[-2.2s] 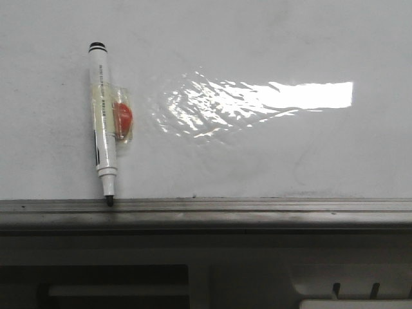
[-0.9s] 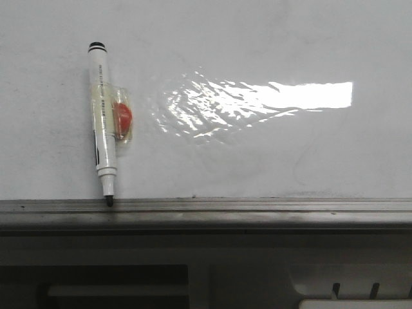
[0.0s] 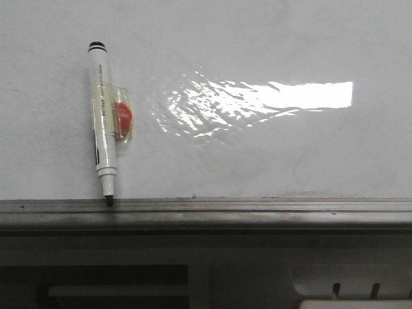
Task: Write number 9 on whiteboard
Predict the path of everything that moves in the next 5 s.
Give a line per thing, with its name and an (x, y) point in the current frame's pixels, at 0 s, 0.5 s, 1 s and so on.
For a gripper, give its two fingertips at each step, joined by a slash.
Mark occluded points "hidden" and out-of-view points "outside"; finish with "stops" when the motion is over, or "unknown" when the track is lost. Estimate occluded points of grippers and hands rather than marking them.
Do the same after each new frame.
white marker with taped red magnet: (104, 122) (104, 122) (104, 122) (104, 122) (104, 122) (104, 122) (104, 122) (113, 125) (129, 126) (139, 114) (124, 98)
left gripper: outside outside outside outside outside (106, 144)/(98, 136) (126, 154)/(111, 145) (134, 159)/(118, 149) (141, 163)/(125, 152) (136, 166)/(117, 145) (108, 163)/(88, 129)

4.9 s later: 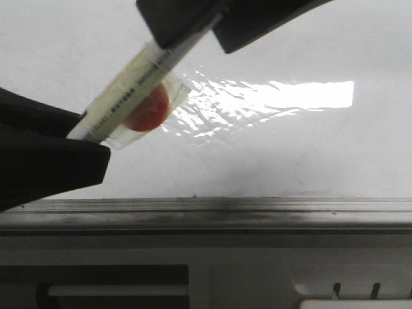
white marker with taped red magnet: (125, 98) (121, 97) (170, 60) (219, 24) (246, 2) (240, 1) (230, 80) (159, 77) (146, 80) (120, 80) (91, 79)
left gripper: (107, 164)/(87, 130) (111, 160)/(90, 124) outside outside outside outside outside outside (161, 136)/(129, 103) (140, 127)/(105, 86) (115, 115)/(76, 65)
right gripper: (158, 40)/(223, 48) (138, 64)/(190, 67) outside outside outside outside (230, 68)/(259, 73) (161, 37)/(201, 50) (145, 37)/(192, 52) (132, 32)/(195, 53) (119, 25)/(202, 53)

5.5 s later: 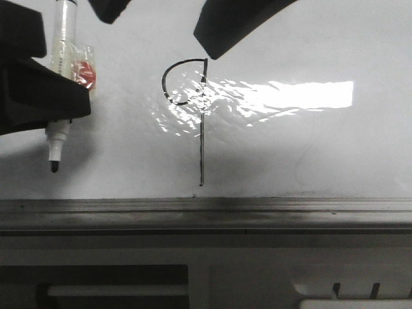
white marker with taped red magnet: (62, 77) (91, 110) (96, 112) (98, 112) stops
left gripper: (89, 103)/(46, 44) (116, 129)/(101, 79) (123, 129)/(107, 77) (135, 121)/(109, 72) outside outside outside outside outside outside outside
right gripper: (106, 18)/(209, 53) (118, 34)/(221, 64) (119, 35)/(222, 65) (115, 32)/(218, 62) outside outside outside outside outside outside outside

